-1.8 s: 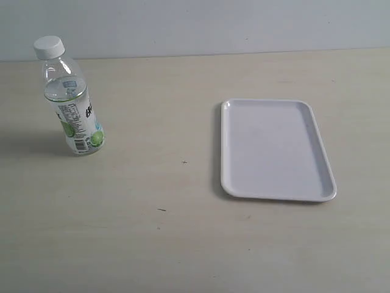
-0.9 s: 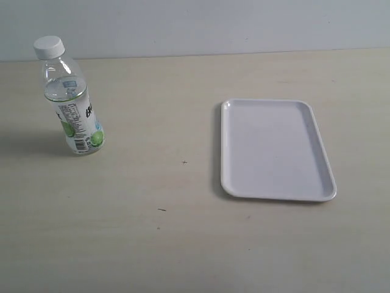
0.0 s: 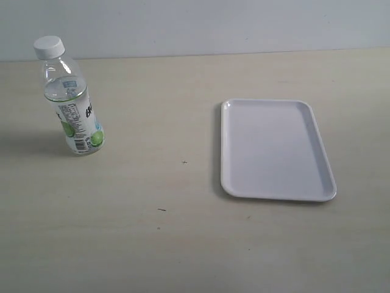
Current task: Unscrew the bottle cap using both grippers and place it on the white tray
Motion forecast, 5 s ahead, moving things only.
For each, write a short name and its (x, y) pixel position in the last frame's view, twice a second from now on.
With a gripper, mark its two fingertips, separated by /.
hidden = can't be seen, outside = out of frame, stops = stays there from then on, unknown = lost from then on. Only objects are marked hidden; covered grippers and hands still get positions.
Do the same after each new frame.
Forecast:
clear plastic bottle with lime label: (73, 104) (73, 104) (73, 104) (73, 104) (73, 104) (78, 104) (83, 104) (98, 108) (119, 114) (128, 116) (128, 117)
white bottle cap: (49, 48) (49, 48) (49, 48) (49, 48) (49, 48) (55, 47) (61, 46) (84, 51) (117, 58) (130, 62) (131, 63)
robot's left gripper: outside outside outside (13, 92)/(60, 107) (45, 113)/(96, 124) (65, 106)/(112, 114) (81, 102)/(108, 108) (97, 105)/(122, 116) (130, 112)/(153, 130) stops

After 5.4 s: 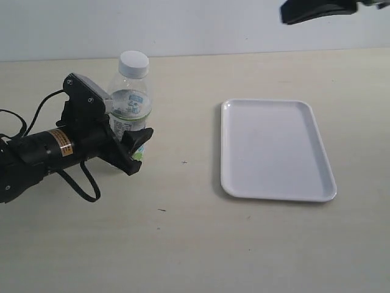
robot's right gripper: (291, 13)/(291, 13) (149, 53)/(156, 51) (129, 63)/(159, 49) (125, 65)/(153, 52) (126, 68)/(152, 53) (127, 66)/(147, 55) (127, 69)/(145, 55) (131, 74)/(141, 54) (137, 79)/(137, 54) (145, 81)/(130, 53) (138, 64)/(137, 64)

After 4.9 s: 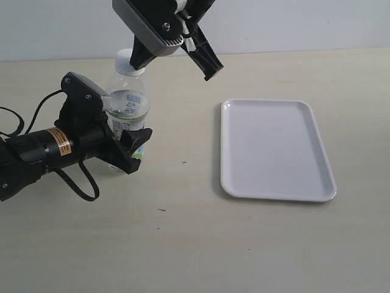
robot's right gripper: (138, 64)/(138, 64) (145, 82)/(130, 48) (120, 50)/(142, 30) (121, 62)/(142, 44) (122, 70)/(141, 54) (121, 68)/(142, 50) (122, 65)/(140, 50) (123, 66)/(137, 49) (131, 77)/(133, 52) (139, 80)/(127, 52) (145, 81)/(122, 55)

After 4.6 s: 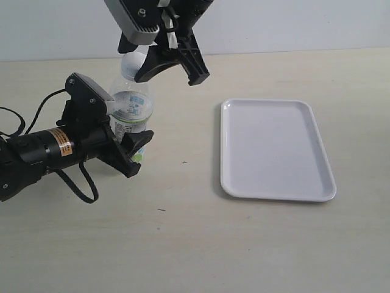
robot's right gripper: (141, 80)/(125, 52) (139, 72)/(129, 61) (146, 90)/(127, 47) (117, 59)/(144, 34) (121, 65)/(140, 51) (123, 69)/(132, 48) (129, 76)/(120, 48) (130, 77)/(118, 48) (134, 84)/(119, 36) (117, 64)/(140, 31) (127, 67)/(152, 43)

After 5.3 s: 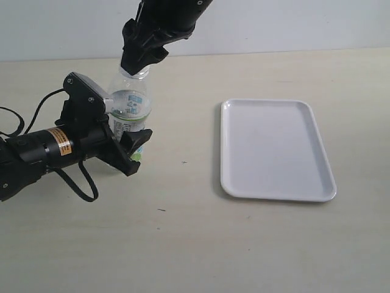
white bottle cap: (134, 62) (134, 62) (136, 60) (127, 60) (125, 54) (163, 40) (244, 33) (261, 108) (268, 146) (269, 156) (272, 157)
robot's left gripper: (129, 115)/(151, 135) (129, 115)/(151, 135) (129, 115)/(151, 134) (128, 114)/(151, 134) (128, 114)/(150, 134) (128, 114)/(151, 133) (131, 112)/(154, 128) (134, 114)/(157, 129) stops
robot's right gripper: (128, 67)/(151, 45) (128, 73)/(150, 51) (131, 70)/(146, 54) (131, 75)/(126, 48) (136, 75)/(117, 48) (133, 22)/outside (250, 45)/(270, 28) (266, 115)/(286, 103) (262, 158)/(280, 146) (262, 161)/(280, 149) (253, 156)/(281, 139)

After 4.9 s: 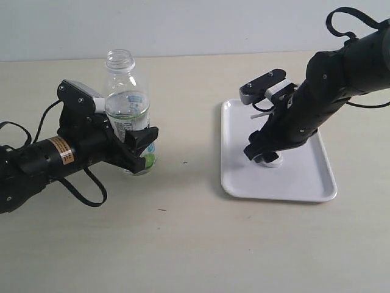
clear plastic bottle with lime label: (130, 117) (132, 118) (134, 121) (135, 123) (138, 127) stops
robot's left gripper: (135, 115)/(158, 130) (137, 119)/(159, 134) (138, 116)/(166, 136) (127, 115)/(158, 138) (105, 138)/(106, 138) (39, 123)/(39, 123) outside outside outside outside outside
robot's right gripper: (254, 158)/(282, 141) (252, 155)/(281, 138) (253, 145)/(282, 128) (256, 130)/(286, 113) (263, 111)/(275, 105) (267, 108)/(268, 108) (260, 98)/(260, 98) stops

